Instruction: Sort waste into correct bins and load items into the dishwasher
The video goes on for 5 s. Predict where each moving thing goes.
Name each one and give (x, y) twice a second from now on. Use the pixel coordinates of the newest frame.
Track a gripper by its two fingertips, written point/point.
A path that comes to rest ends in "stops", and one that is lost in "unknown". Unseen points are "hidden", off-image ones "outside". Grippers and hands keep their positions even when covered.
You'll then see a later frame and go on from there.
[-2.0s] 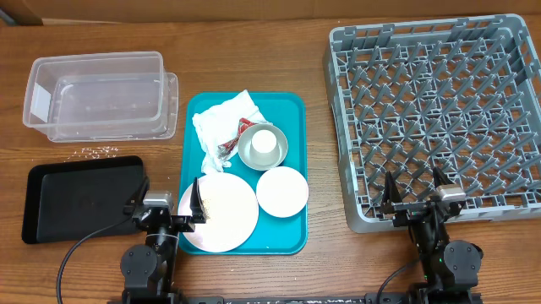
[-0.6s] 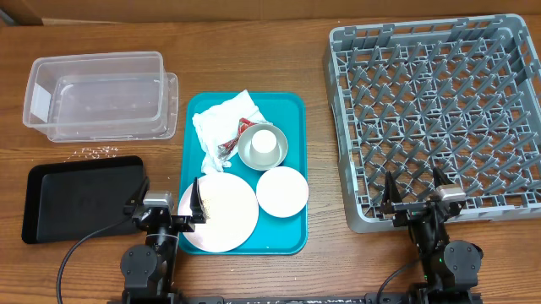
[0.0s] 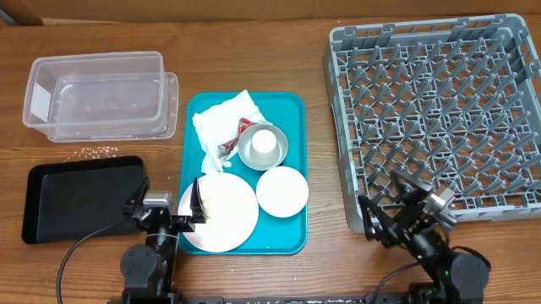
robot's right gripper: (361, 194)/(390, 170) (393, 208)/(398, 173) (401, 167)/(424, 151) (368, 133)/(404, 126) (292, 165)/(326, 144) (274, 188)/(299, 161) (273, 188)/(297, 161) (273, 188)/(297, 160) (268, 183)/(293, 159) stops

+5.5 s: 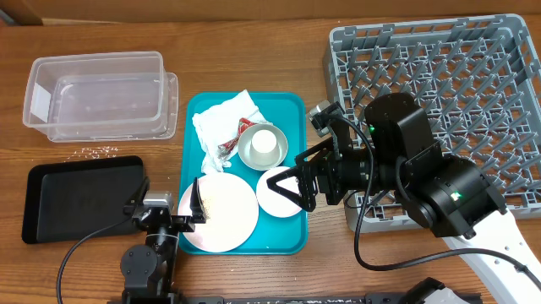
robot's right gripper: (269, 184)/(295, 161) (269, 184)/(295, 161) (269, 184)/(295, 161) (272, 174)/(303, 157) (258, 182)/(295, 167) (240, 218)/(282, 203) (243, 226)/(288, 210) (227, 229)/(271, 213) (227, 227)/(270, 211) (227, 222)/(271, 207) (225, 220)/(269, 205)

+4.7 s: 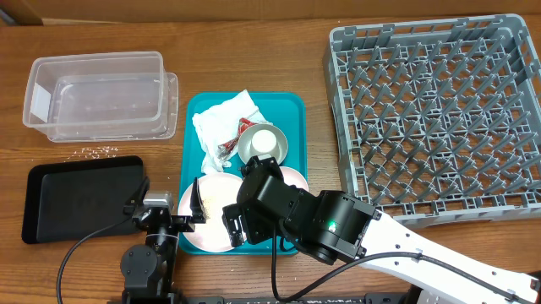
robot's right gripper: (226, 221)/(270, 206) (225, 220)/(269, 205) (225, 220)/(269, 205) (225, 220)/(269, 206) (217, 222)/(257, 208) (244, 211)/(285, 203) (273, 187)/(312, 187) (282, 178)/(324, 177) (283, 184)/(326, 177) (289, 189)/(331, 178) (297, 184)/(340, 176)

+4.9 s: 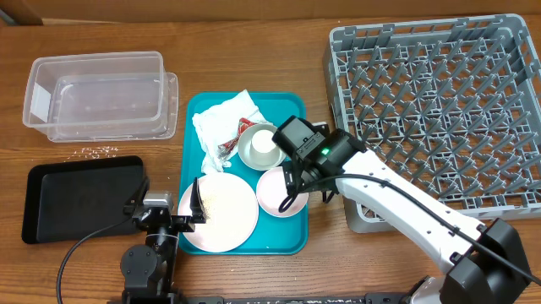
small pink bowl: (282, 192) (282, 192) (282, 192) (282, 192) (282, 192) (282, 193) (281, 197) (284, 193) (321, 159) (367, 118) (413, 78)
robot's right gripper: (298, 181)/(341, 173) (296, 199)/(337, 192) (279, 197)/(311, 192) (248, 202)/(276, 193) (254, 204)/(268, 199) (253, 210)/(264, 206) (260, 211)/(262, 210) (264, 201)/(264, 201) (351, 109)/(351, 109) (409, 63)/(409, 63) (427, 63)/(427, 63)

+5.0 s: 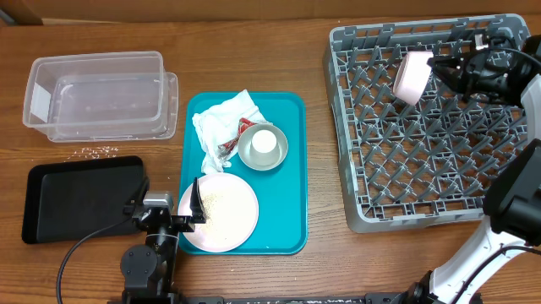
small pink bowl: (413, 78) (407, 91) (418, 106) (429, 109) (428, 110) (424, 114) (419, 118) stops
robot's right gripper: (427, 63)/(427, 63) (424, 76)/(424, 76) (461, 76)/(462, 84) (465, 69)/(472, 78) (441, 86)/(447, 90) (435, 117)/(435, 117) (416, 102)/(418, 103) (325, 110)/(341, 113) (239, 145)/(274, 138) (214, 163)/(254, 149) (214, 163)/(254, 150)

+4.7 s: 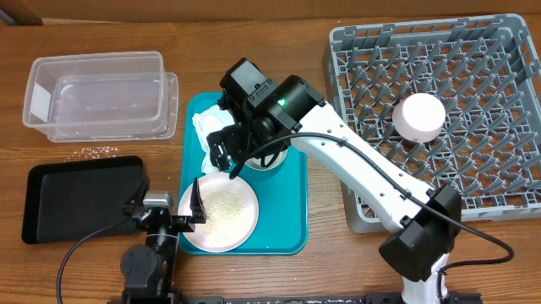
robot's right gripper: (214, 163)/(254, 150) (215, 163)/(254, 150) (214, 163)/(254, 150) (214, 163)/(254, 150) (204, 166)/(243, 154) (223, 149)/(267, 143) (239, 136)/(281, 131) (248, 146)/(286, 141) (248, 144)/(282, 140) (250, 146)/(282, 143) (260, 148)/(284, 145)

